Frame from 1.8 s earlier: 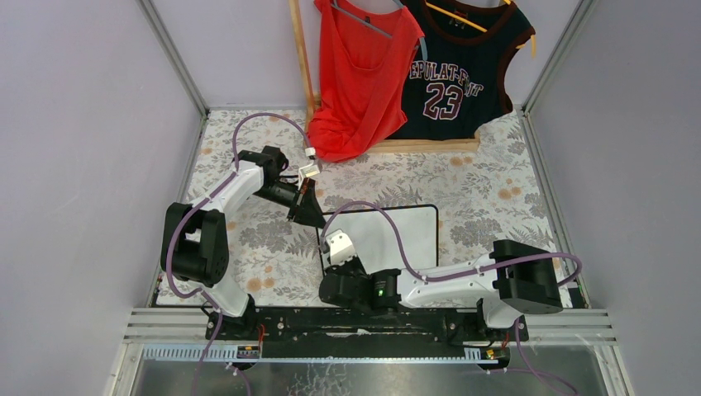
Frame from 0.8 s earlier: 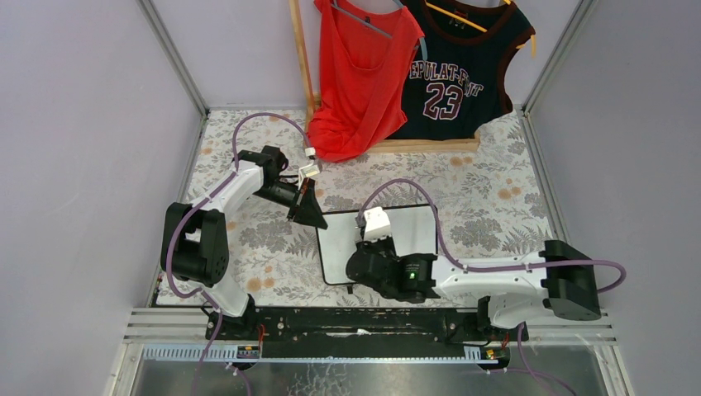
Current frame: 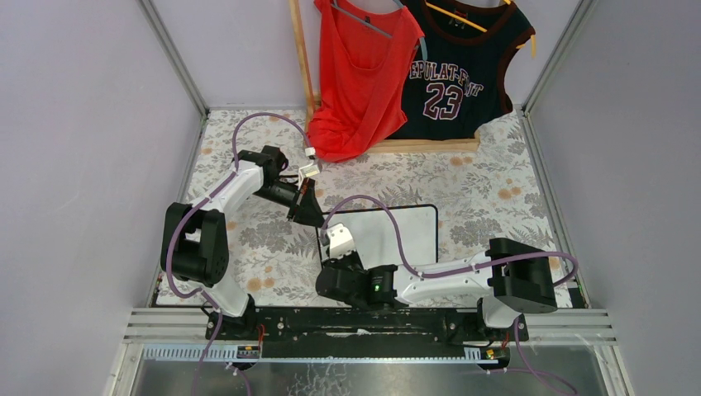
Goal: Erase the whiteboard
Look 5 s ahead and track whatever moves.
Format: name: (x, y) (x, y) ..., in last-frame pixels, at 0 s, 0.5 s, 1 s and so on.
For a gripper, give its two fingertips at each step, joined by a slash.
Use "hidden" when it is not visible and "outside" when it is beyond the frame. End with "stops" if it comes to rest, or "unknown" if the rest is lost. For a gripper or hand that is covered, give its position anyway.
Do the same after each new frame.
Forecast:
blue eraser: hidden hidden (419, 222) hidden hidden (463, 188) (461, 197) (459, 202) (455, 208) stops
robot's right gripper: (339, 257)/(339, 257) (357, 254)/(357, 254) (401, 237)/(401, 237) (444, 213)/(444, 213) (463, 195)/(463, 195) (472, 177)/(472, 177) (461, 199)/(461, 199) (459, 202)/(461, 203) (452, 208)/(463, 210) stops

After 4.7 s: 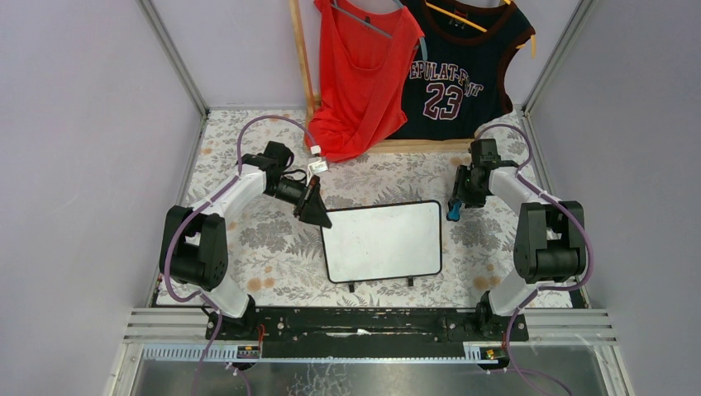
robot's left gripper: (331, 221)/(332, 224) (330, 220)/(331, 224) (330, 217)/(331, 225) (329, 212)/(333, 225) (304, 166)/(320, 181) (250, 165)/(280, 166) (244, 187)/(273, 185) (244, 189)/(273, 185) (251, 188)/(278, 185) (251, 188)/(279, 185) (246, 190)/(274, 186)
robot's right gripper: (453, 203)/(465, 206) (453, 203)/(464, 206) (452, 203)/(462, 206) (452, 203)/(462, 206) (453, 203)/(462, 205) (461, 195)/(471, 198) (469, 196)/(483, 199) (470, 200)/(483, 203) (474, 206)/(486, 208) (471, 191)/(484, 192) (463, 195)/(493, 198)

